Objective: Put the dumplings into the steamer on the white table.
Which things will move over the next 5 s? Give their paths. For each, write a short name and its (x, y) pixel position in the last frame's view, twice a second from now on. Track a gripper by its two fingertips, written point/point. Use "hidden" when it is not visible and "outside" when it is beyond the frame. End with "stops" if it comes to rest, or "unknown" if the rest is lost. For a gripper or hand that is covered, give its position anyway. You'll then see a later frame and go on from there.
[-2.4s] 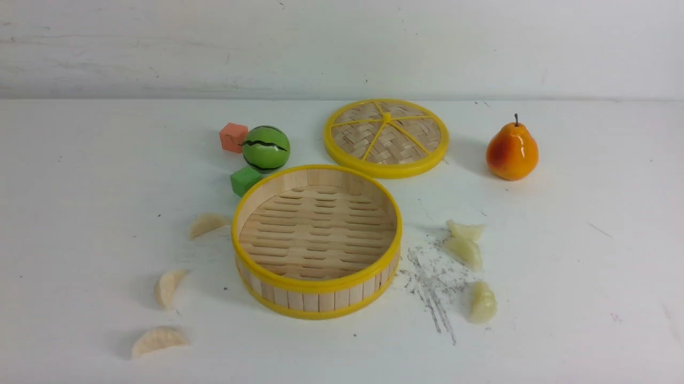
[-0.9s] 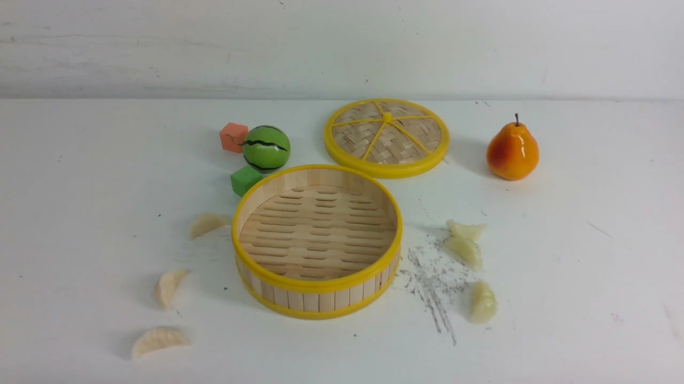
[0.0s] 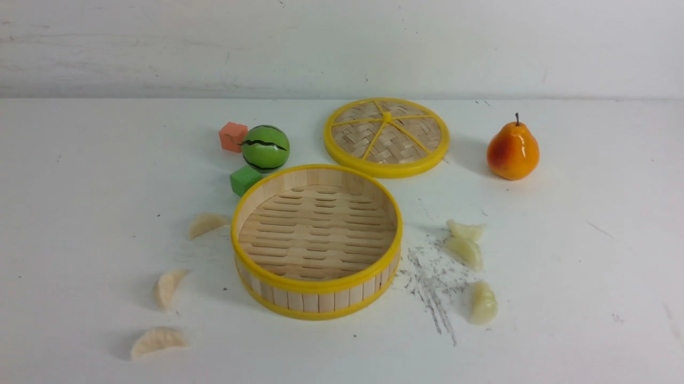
white dumpling: (170, 288) (170, 288) (170, 288) (169, 269) (167, 245) (255, 210) (285, 209) stops
white dumpling: (160, 341) (160, 341) (160, 341) (160, 341) (160, 341) (160, 341) (160, 341) (160, 341) (160, 341) (167, 344) (207, 308)
robot's left gripper: outside outside (110, 252)/(116, 251) (151, 274)/(184, 272) (151, 272)/(168, 271) (264, 190)/(280, 191) (262, 202)/(294, 207) (195, 271)/(220, 280) (152, 315)/(186, 341) (151, 331)/(178, 343) (185, 298)/(195, 301)
robot's right gripper: outside outside outside (601, 371)/(603, 371) (599, 366)/(601, 365) (598, 359)/(602, 358) (597, 366)/(602, 364) (590, 368)/(596, 366) (583, 378)/(590, 375) stops

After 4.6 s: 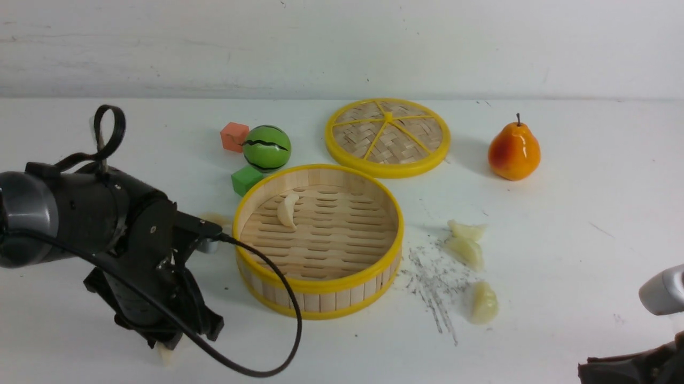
white dumpling: (169, 345) (226, 281) (296, 205) (315, 214) (320, 214) (324, 214) stops
white dumpling: (208, 224) (208, 224) (208, 224) (208, 224) (208, 224) (208, 224) (212, 209) (222, 173) (318, 203) (366, 222) (368, 222)
robot's left gripper: (163, 335)/(178, 342) (205, 252)/(215, 254) (291, 220)/(299, 219) (312, 207)/(319, 205) (294, 208)/(327, 204) (182, 177)/(213, 191) (200, 215)/(219, 230) (199, 190)/(211, 195) (356, 205)/(369, 208) (354, 213)/(381, 224) (272, 13)/(272, 13)
robot's right gripper: (582, 378)/(590, 375) (582, 371)/(590, 367) (582, 364)/(591, 361) (585, 366)/(595, 361) (585, 365)/(596, 360) (586, 365)/(596, 360) (589, 366)/(601, 360) (590, 367)/(602, 360) (590, 366)/(603, 359) (589, 370)/(603, 363) (558, 366)/(590, 355)

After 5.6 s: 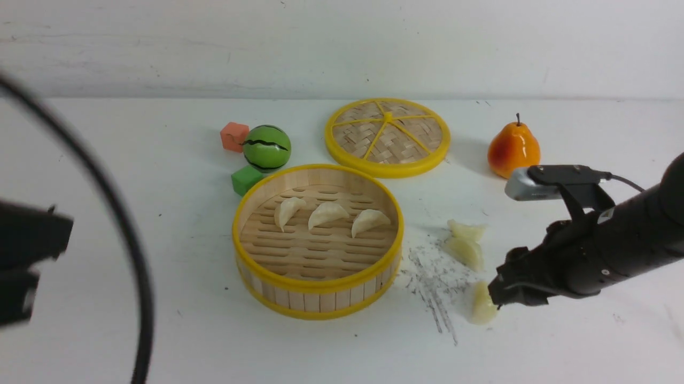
pale green dumpling: (482, 302) (482, 302) (482, 302) (484, 303) (457, 295) (383, 269) (309, 244) (286, 262) (280, 258) stops
robot's left gripper: (60, 227)/(60, 227) (37, 364)/(37, 364) (14, 360)/(14, 360) (17, 362)/(17, 362) (18, 367)/(18, 367) (16, 368)/(16, 368) (15, 365)/(15, 365) (16, 369)/(16, 370) (19, 378)/(19, 378) (34, 370)/(35, 370) (34, 369)/(35, 370)
robot's right gripper: (492, 294)/(524, 289) (489, 294)/(522, 287) (488, 297)/(523, 284) (473, 305)/(509, 300) (471, 307)/(492, 305) (477, 266)/(498, 263) (304, 223)/(324, 221) (271, 258)/(299, 258) (383, 183)/(421, 169) (451, 256)/(476, 243) (467, 244)/(484, 237)

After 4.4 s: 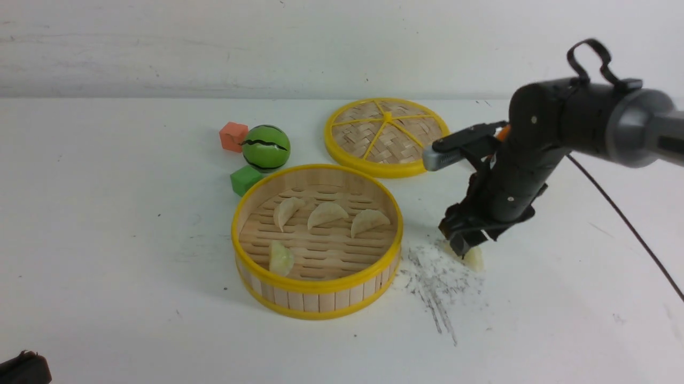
pale green dumpling: (464, 252) (469, 259) (402, 219) (328, 259) stops
pale green dumpling: hidden (466, 229) (466, 229) (466, 229) (466, 229) (468, 230) (463, 222) (405, 193) (351, 247) (347, 240) (347, 240)
robot's left gripper: (35, 371)/(35, 371) (34, 370)/(35, 370) (33, 369)/(35, 370) (32, 369)/(36, 371) (32, 369)/(36, 371) (39, 373)/(44, 376) (36, 369)/(41, 372) (35, 369)/(41, 372) (34, 370)/(42, 375) (33, 367)/(42, 372) (39, 375)/(49, 381)
robot's right gripper: (455, 246)/(485, 231) (462, 262)/(478, 255) (342, 227)/(360, 223) (311, 264)/(339, 254) (416, 142)/(461, 119) (440, 221)/(467, 205) (462, 228)/(475, 222) (372, 193)/(386, 192) (337, 246)/(355, 244) (385, 159)/(410, 151) outside

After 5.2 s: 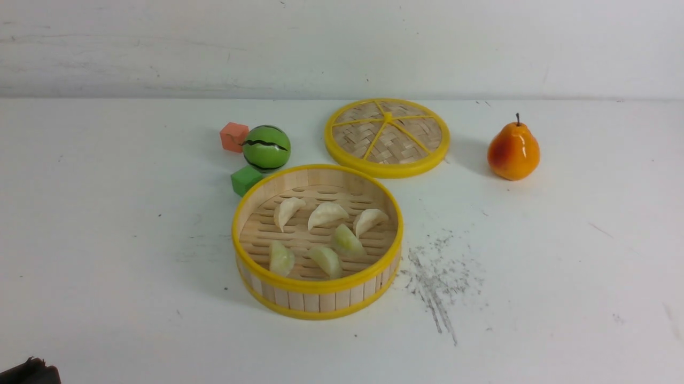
robot's left gripper: (39, 376)/(49, 382) (39, 378)/outside (39, 382)/outside outside outside outside outside outside outside stops

